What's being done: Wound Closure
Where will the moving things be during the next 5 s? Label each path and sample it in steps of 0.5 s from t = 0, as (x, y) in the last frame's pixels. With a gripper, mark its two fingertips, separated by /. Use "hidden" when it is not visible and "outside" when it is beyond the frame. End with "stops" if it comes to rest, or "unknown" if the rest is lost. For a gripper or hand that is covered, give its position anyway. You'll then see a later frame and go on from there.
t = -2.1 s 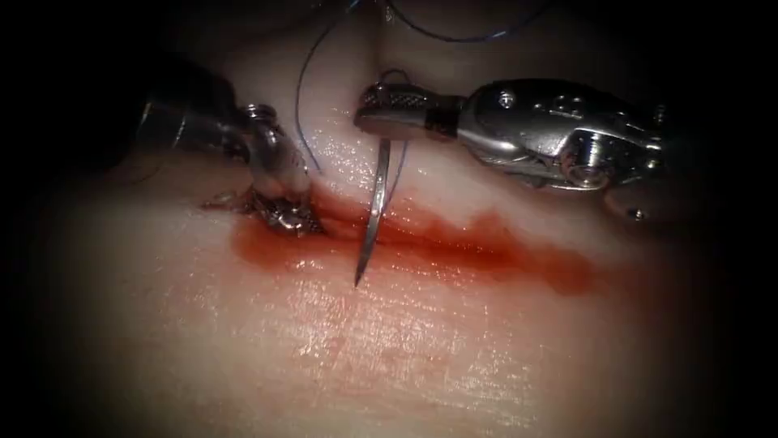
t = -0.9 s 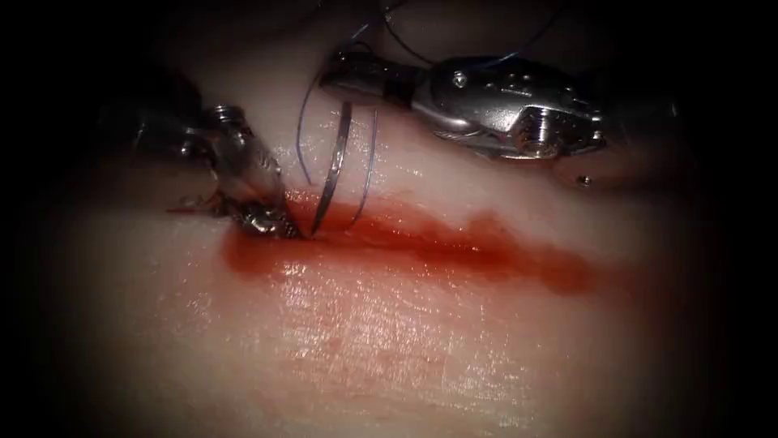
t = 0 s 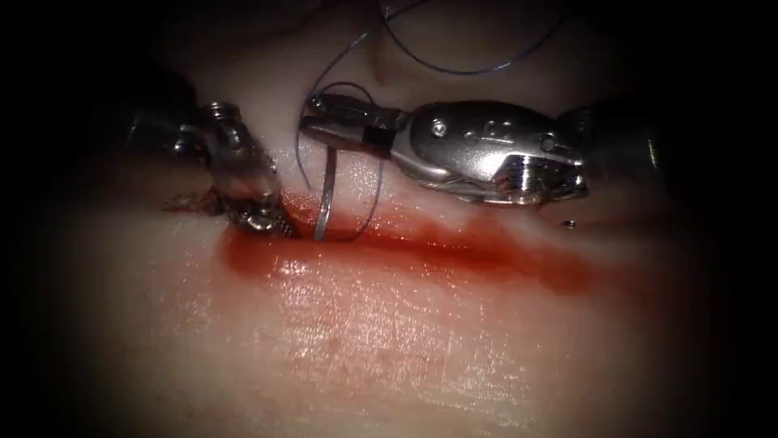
curved metal suture needle: (328, 187) (328, 190) (323, 190) (327, 186) (324, 184) (322, 182) (316, 191) (311, 198) (309, 207) (306, 225) (296, 243)
blue suture thread: (381, 88) (382, 88) (379, 88) (379, 85) (377, 84) (374, 82) (371, 82) (370, 82) (370, 82) (368, 83) (363, 85)
left gripper: (294, 232)/(287, 237) (293, 227)/(287, 235) (288, 161)/(288, 207) (288, 258)/(294, 298) (303, 289)/(308, 325) (318, 321)/(323, 353) (320, 336)/(323, 362) (298, 337)/(298, 354) (300, 337)/(299, 350) (297, 339)/(295, 352) (295, 340)/(292, 352)
right gripper: (309, 102)/(301, 127) (309, 107)/(300, 130) (300, 111)/(292, 134) (304, 101)/(297, 124) (300, 95)/(293, 117) (297, 90)/(289, 111) (292, 93)/(281, 114) (288, 99)/(276, 120) (289, 107)/(276, 127) (291, 124)/(276, 145) (279, 148)/(263, 169)

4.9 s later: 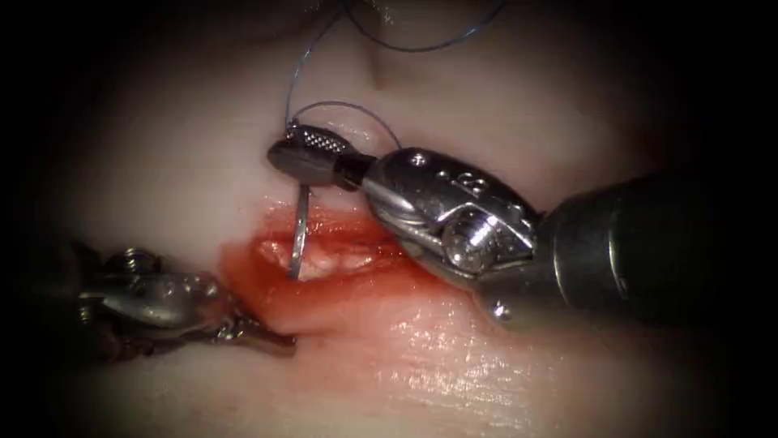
curved metal suture needle: (300, 234) (281, 282) (295, 264) (307, 248) (308, 246) (308, 256) (293, 293) (255, 349) (219, 380) (188, 307) (164, 245)
blue suture thread: (365, 83) (359, 92) (363, 92) (368, 93) (370, 95) (370, 98) (368, 103) (361, 103) (364, 109) (410, 138) (447, 161)
left gripper: (295, 341)/(293, 353) (292, 337)/(291, 350) (278, 318)/(278, 342) (271, 297)/(271, 336) (296, 280)/(294, 340) (322, 292)/(319, 340) (306, 332)/(303, 360) (254, 386)/(248, 403) (203, 416)/(194, 430) (160, 349)/(146, 393) (128, 294)/(111, 360)
right gripper: (286, 131)/(269, 153) (252, 213)/(238, 231) (301, 179)/(278, 219) (342, 164)/(312, 223) (358, 208)/(331, 274) (374, 227)/(347, 296) (364, 241)/(341, 303) (345, 261)/(332, 298) (328, 271)/(321, 293) (318, 242)/(299, 293) (300, 220)/(272, 291)

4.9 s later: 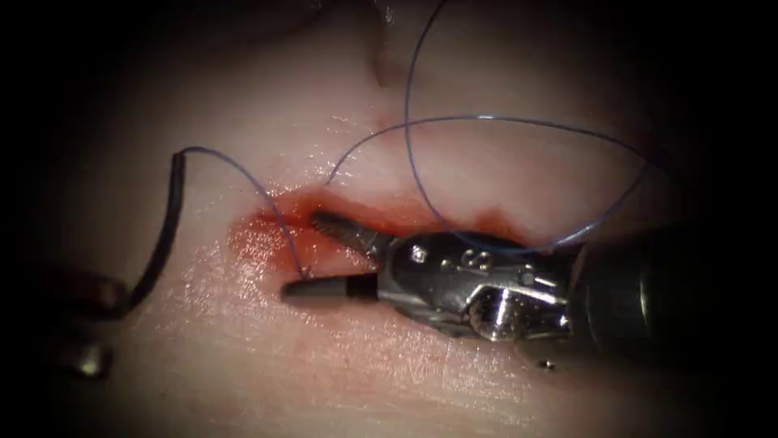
curved metal suture needle: (163, 248) (199, 250) (210, 244) hidden hidden hidden hidden (141, 279) (117, 277) (100, 276) (107, 281)
blue suture thread: (447, 161) (442, 163) (380, 180) (341, 177) (342, 154) (345, 152) (349, 179) (352, 201) (347, 203) stops
left gripper: (126, 296)/(107, 363) (174, 307)/(165, 366) (197, 300)/(192, 349) outside outside outside outside (111, 343)/(104, 389) (85, 338)/(78, 384) (64, 336)/(57, 381) (64, 343)/(57, 386)
right gripper: (311, 218)/(281, 293) (315, 288)/(302, 322) (349, 392)/(344, 401) (349, 382)/(338, 409) (331, 299)/(310, 360) (320, 249)/(293, 331) outside outside outside (378, 309)/(371, 390) (321, 300)/(317, 331)

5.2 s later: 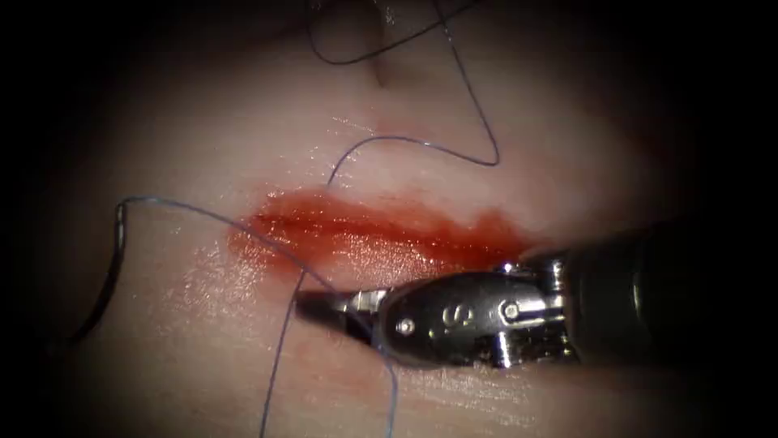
blue suture thread: (340, 203) (348, 205) (358, 205) (376, 202) (371, 217) (357, 230) (381, 198) (386, 187) (392, 183) (397, 181) (404, 182)
right gripper: (298, 297)/(295, 308) (301, 279)/(295, 330) (306, 275)/(298, 350) (316, 323)/(312, 360) (322, 352)/(321, 366) outside outside (384, 346)/(374, 417) (323, 283)/(314, 365) (327, 310)/(321, 359) (343, 349)/(340, 364)

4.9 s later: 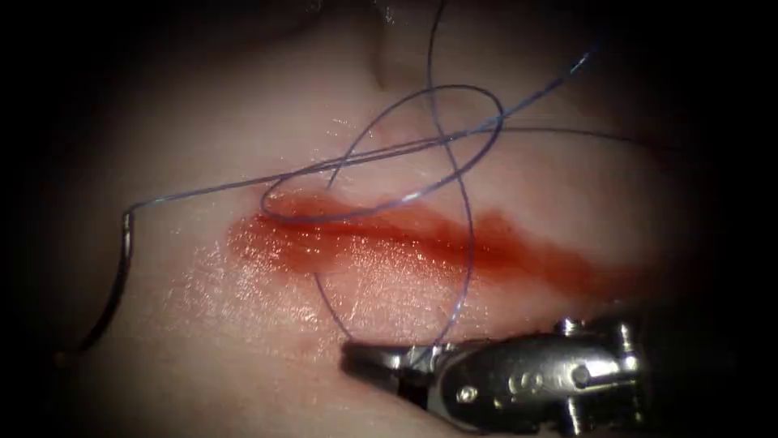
curved metal suture needle: (118, 292) (123, 293) (129, 298) (128, 299) stops
blue suture thread: (401, 180) (415, 189) (411, 201) (411, 203) (411, 203) (413, 208) (416, 211) (425, 220) (439, 239) (436, 250) (417, 253)
left gripper: (72, 358)/(64, 398) (78, 360)/(70, 400) (83, 365)/(75, 404) (83, 366)/(75, 405) (83, 366)/(75, 405) (84, 371)/(77, 409) stops
right gripper: (343, 349)/(340, 364) outside (413, 355)/(404, 436) (367, 268)/(350, 359) (342, 276)/(304, 360) (312, 290)/(282, 348) (330, 367)/(314, 398) (344, 430)/(340, 436) outside outside (429, 402)/(417, 436)

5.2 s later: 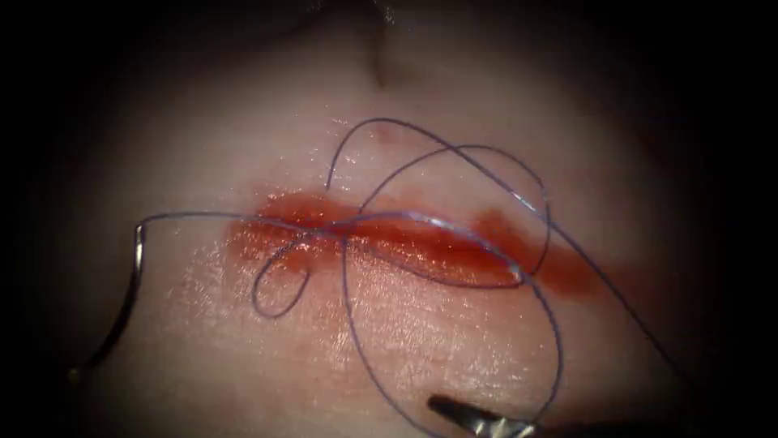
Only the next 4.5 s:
curved metal suture needle: (128, 305) (222, 351) (316, 398) (391, 434) hidden hidden hidden hidden hidden hidden
blue suture thread: (410, 254) (441, 265) (471, 276) (492, 286) (473, 294) (454, 303) (460, 271) (473, 230) (480, 273) (469, 309)
right gripper: (429, 402)/(417, 436) (508, 375)/(502, 403) (587, 349)/(587, 368) (622, 324)/(624, 341) (482, 303)/(465, 344) (342, 282)/(306, 347) (317, 329)/(291, 378) (321, 394)/(312, 415) outside outside

